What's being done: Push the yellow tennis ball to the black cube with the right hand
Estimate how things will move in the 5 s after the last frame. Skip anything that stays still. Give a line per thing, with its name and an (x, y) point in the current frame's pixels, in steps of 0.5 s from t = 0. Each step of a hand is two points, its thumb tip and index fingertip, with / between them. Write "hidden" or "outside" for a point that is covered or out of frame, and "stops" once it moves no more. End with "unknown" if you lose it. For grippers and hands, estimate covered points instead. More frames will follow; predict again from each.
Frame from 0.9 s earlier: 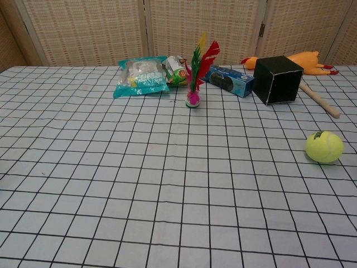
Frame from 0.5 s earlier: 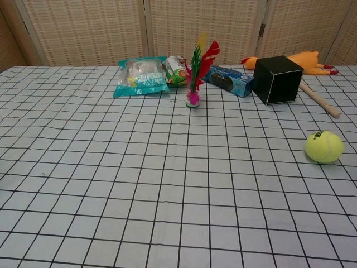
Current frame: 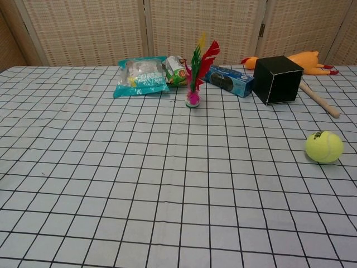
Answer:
yellow tennis ball: (324, 147) (324, 147) (324, 147) (321, 142) (314, 131) (307, 121) (298, 111) (289, 106) (287, 102) (288, 99) (291, 97)
right robot hand: outside outside (355, 185)/(345, 180) (350, 180)/(340, 175) (336, 167)/(329, 163) (326, 153)/(320, 151) (312, 141)/(308, 139) (304, 132)/(300, 130) (299, 127)/(296, 125) (297, 121)/(294, 119) (302, 114)/(299, 112)

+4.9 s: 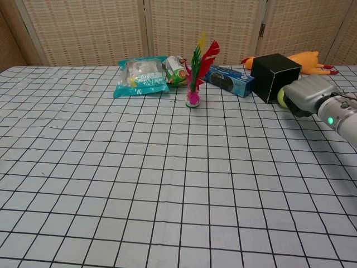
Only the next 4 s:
yellow tennis ball: (291, 97) (293, 97) (295, 97) (286, 93) (278, 88) (267, 81) stops
right robot hand: (298, 115)/(295, 113) (320, 112)/(317, 110) (324, 113)/(320, 110) (311, 115)/(297, 107) (304, 116)/(279, 101) (289, 119)/(269, 98) (284, 123)/(265, 91) (287, 129)/(267, 100) (318, 131)/(294, 90)

